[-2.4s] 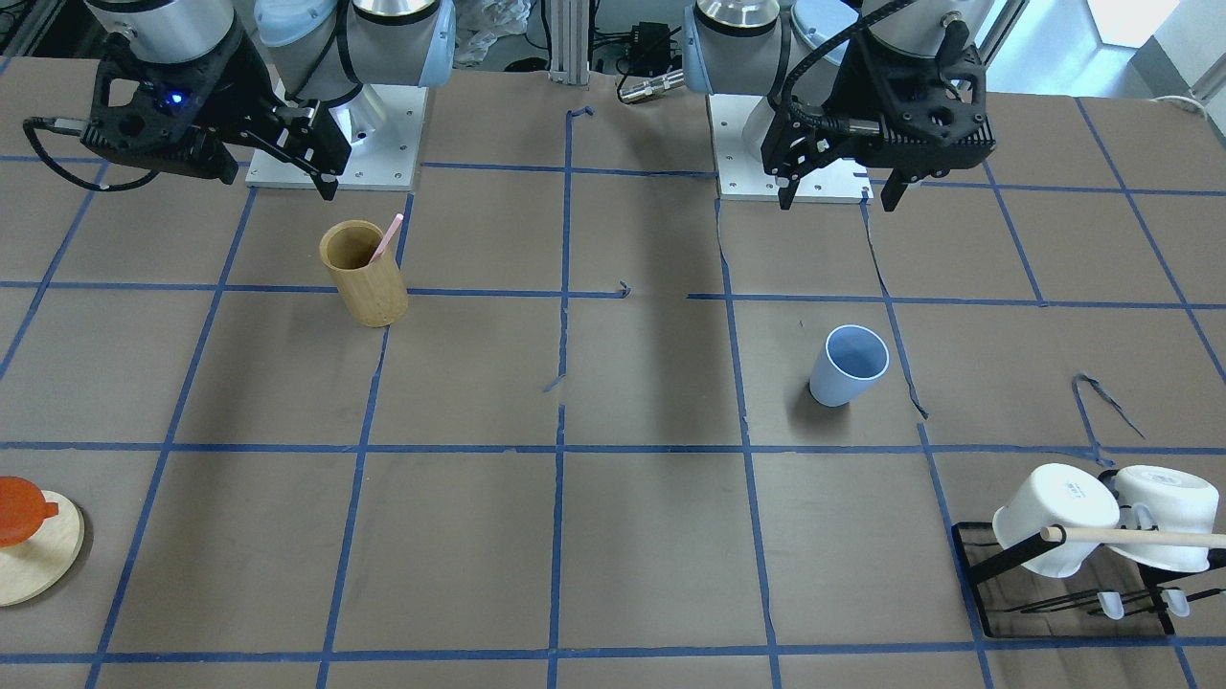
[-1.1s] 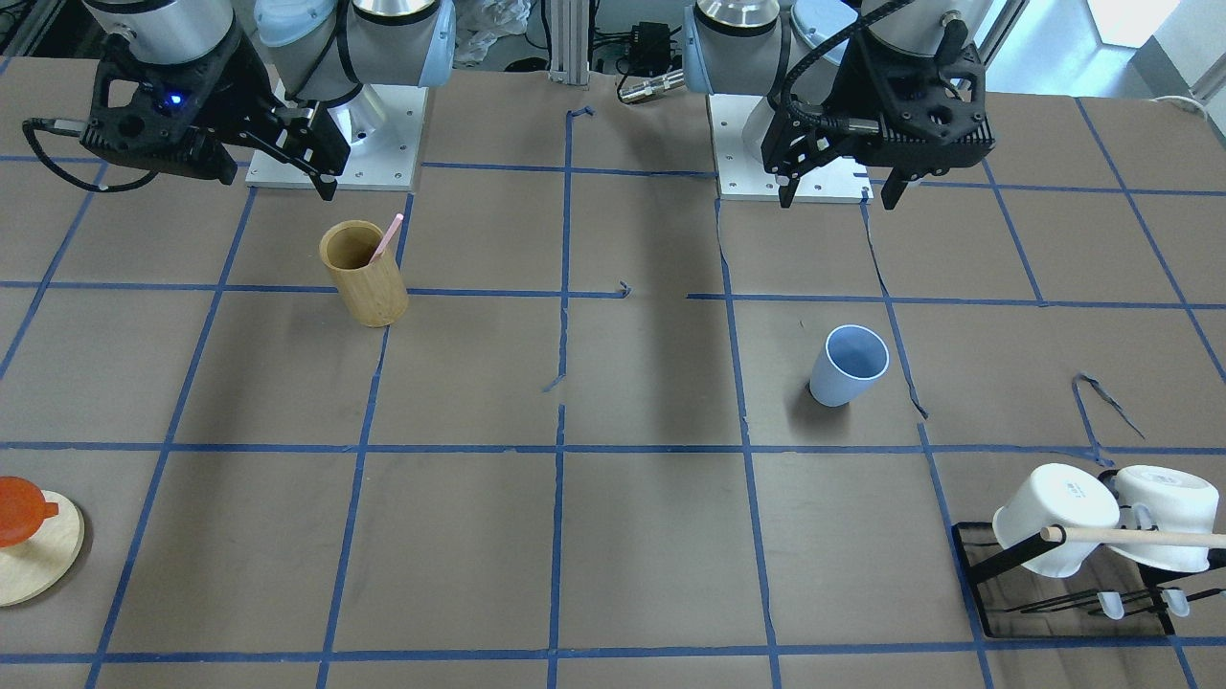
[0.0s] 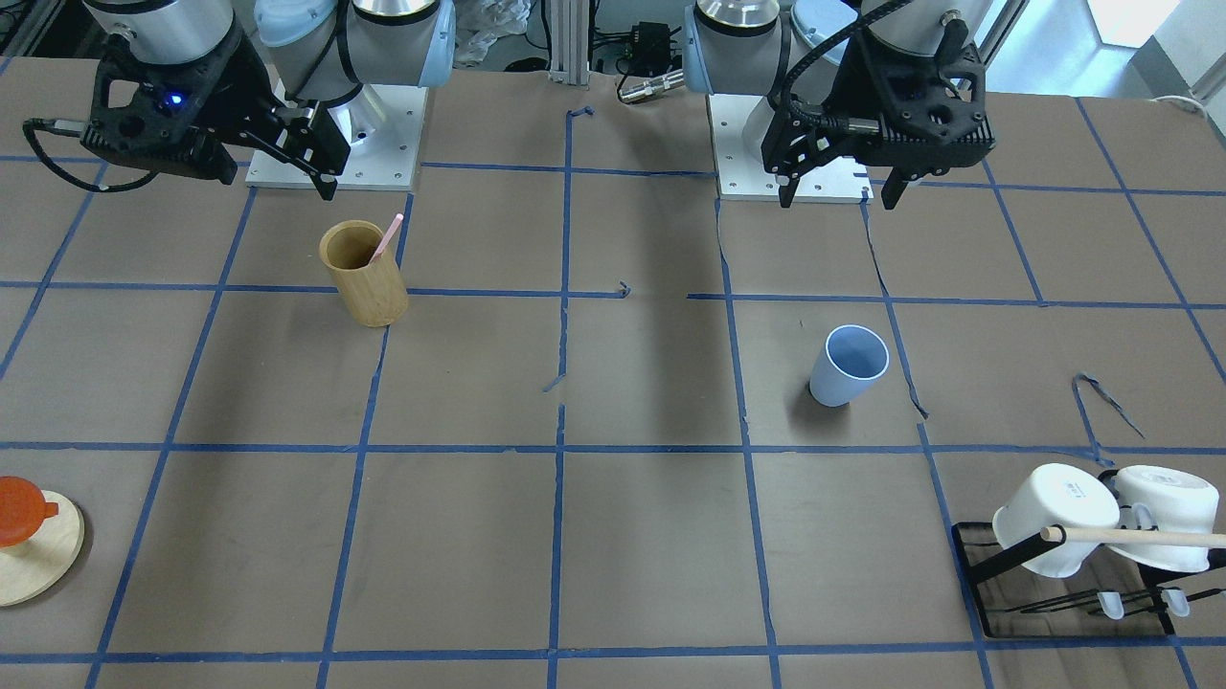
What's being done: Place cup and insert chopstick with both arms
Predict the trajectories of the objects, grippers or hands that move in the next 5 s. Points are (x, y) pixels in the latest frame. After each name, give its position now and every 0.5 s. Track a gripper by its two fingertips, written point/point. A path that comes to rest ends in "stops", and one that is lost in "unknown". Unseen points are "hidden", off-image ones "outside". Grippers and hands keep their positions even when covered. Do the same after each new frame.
robot's left gripper: (880, 203)/(787, 202) (880, 203)/(787, 202) (879, 202)/(787, 202) (879, 202)/(786, 202) (879, 202)/(786, 202) (879, 202)/(786, 202) (879, 202)/(786, 202) (880, 204)/(787, 203) (925, 239)/(838, 235) (903, 335)/(829, 331) (875, 364)/(806, 363)
robot's right gripper: (327, 193)/(236, 178) (327, 193)/(237, 178) (327, 194)/(236, 178) (324, 194)/(233, 178) (325, 196)/(234, 180) (319, 199)/(225, 183) (316, 201)/(222, 185) (326, 215)/(236, 200) (331, 216)/(242, 201) (383, 211)/(292, 206) (423, 217)/(340, 216)

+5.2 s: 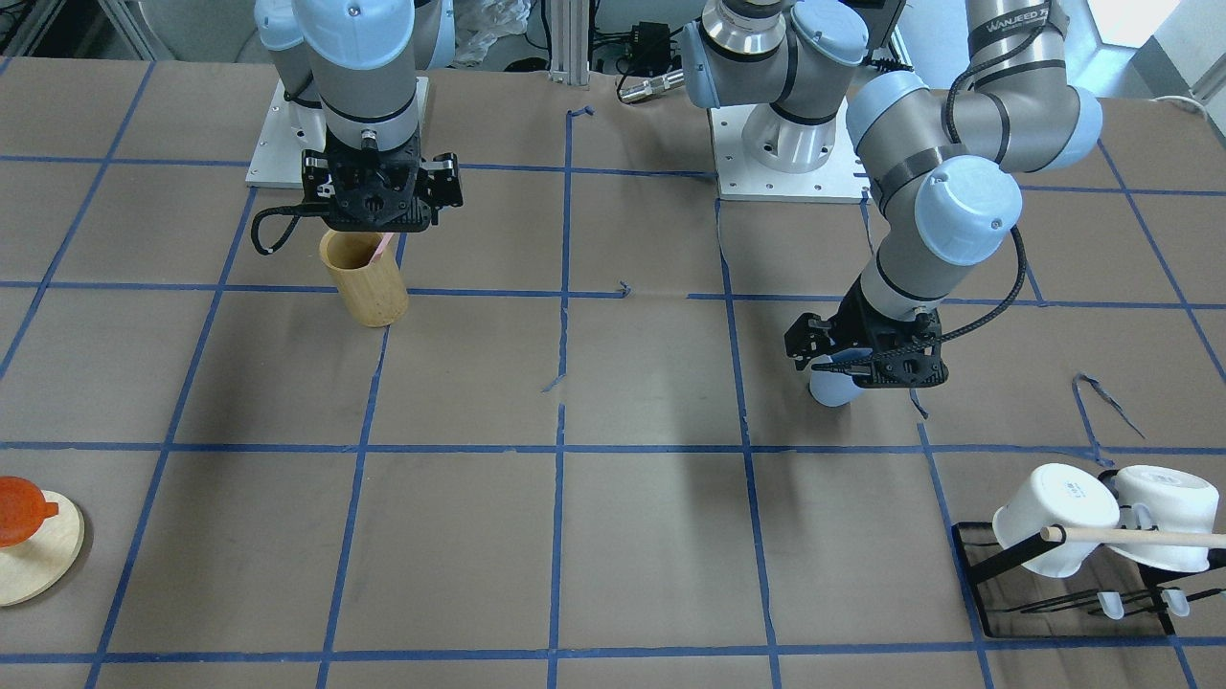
light blue cup: (847, 366) (843, 370) (839, 375) (775, 377) (643, 356) (569, 351) (556, 357) stops
robot's left gripper: (869, 362)/(801, 362) (846, 359)/(797, 360) (826, 366)/(821, 366) (761, 373)/(758, 373) (605, 340)/(601, 341) (550, 350)/(547, 351) (550, 361)/(540, 365) (574, 365)/(511, 382) (635, 333)/(550, 343) (776, 268)/(685, 263) (856, 229)/(765, 222)
robot's right gripper: (428, 218)/(348, 217) (421, 231)/(348, 212) (416, 235)/(360, 201) (426, 242)/(386, 209) (406, 254)/(374, 220) (409, 251)/(381, 218) (411, 241)/(386, 212) (407, 232)/(397, 219) (404, 229)/(396, 219) (396, 206)/(392, 200) (397, 175)/(393, 169)

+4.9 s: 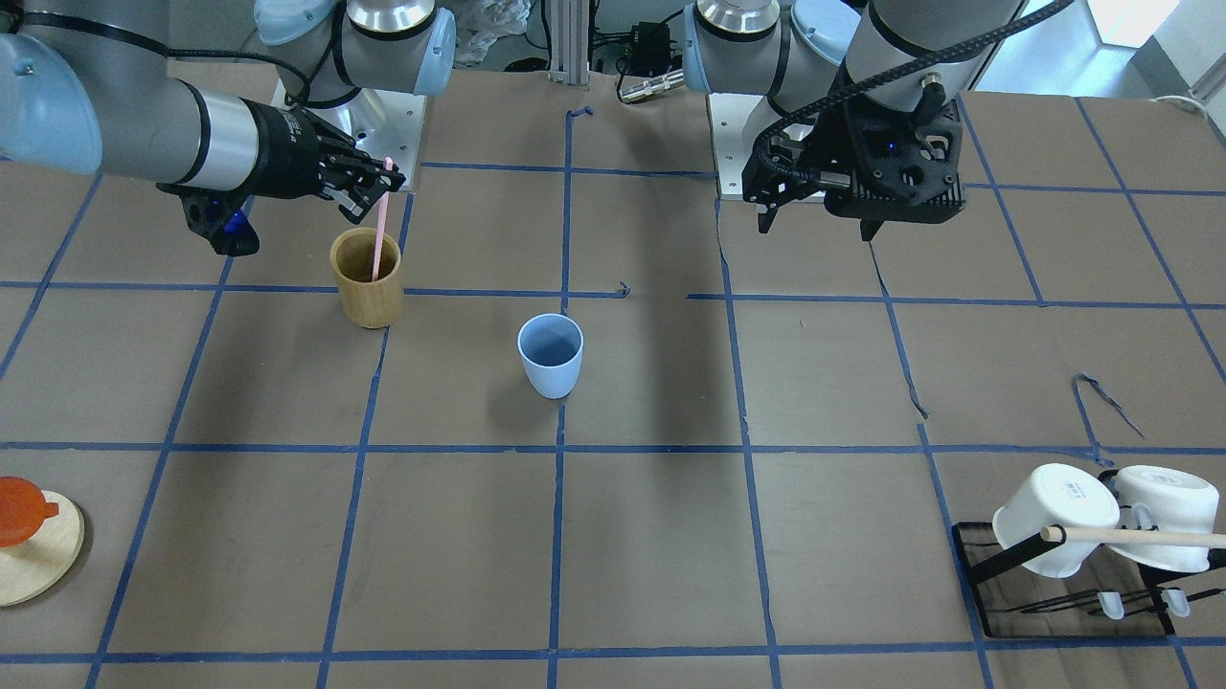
pink chopstick: (381, 232) (398, 213) (415, 196) (455, 230) (496, 263) (524, 262) (543, 257) (557, 255) (555, 243) (554, 234) (553, 231)
robot's right gripper: (398, 182)/(394, 176) (401, 150)/(397, 144) (425, 147)/(421, 141) (464, 183)/(462, 177) (494, 219)/(492, 212) (529, 218)/(526, 211) (542, 219)/(540, 211) (565, 214)/(563, 206) (563, 200)/(561, 192) (563, 193)/(561, 185) (562, 191)/(560, 182)

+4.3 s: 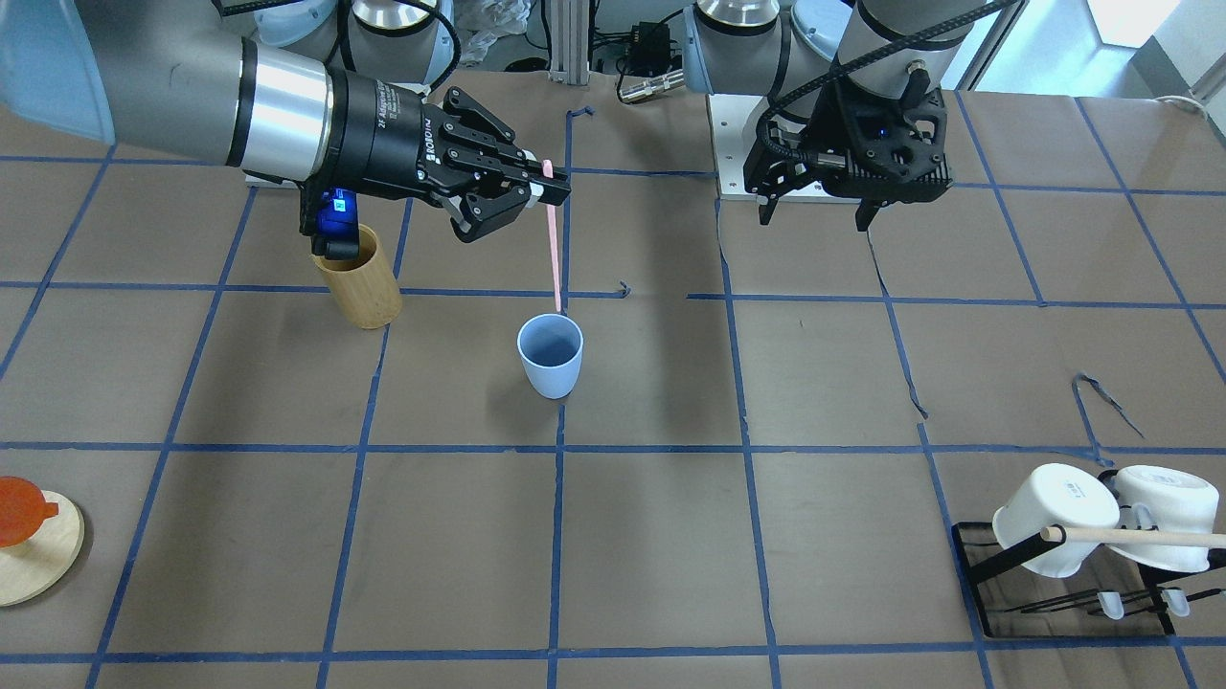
pink chopstick: (554, 235) (554, 232) (552, 227) (549, 222) (543, 258) (534, 347) (541, 359) (548, 371) stops
robot's right gripper: (562, 194)/(560, 186) (564, 193)/(562, 184) (559, 180)/(557, 171) (561, 177)/(559, 167) (561, 181)/(558, 167) (563, 199)/(550, 146) (552, 204)/(538, 142) (483, 215)/(465, 159) (370, 224)/(320, 182) (301, 195)/(207, 167) (307, 176)/(208, 156)

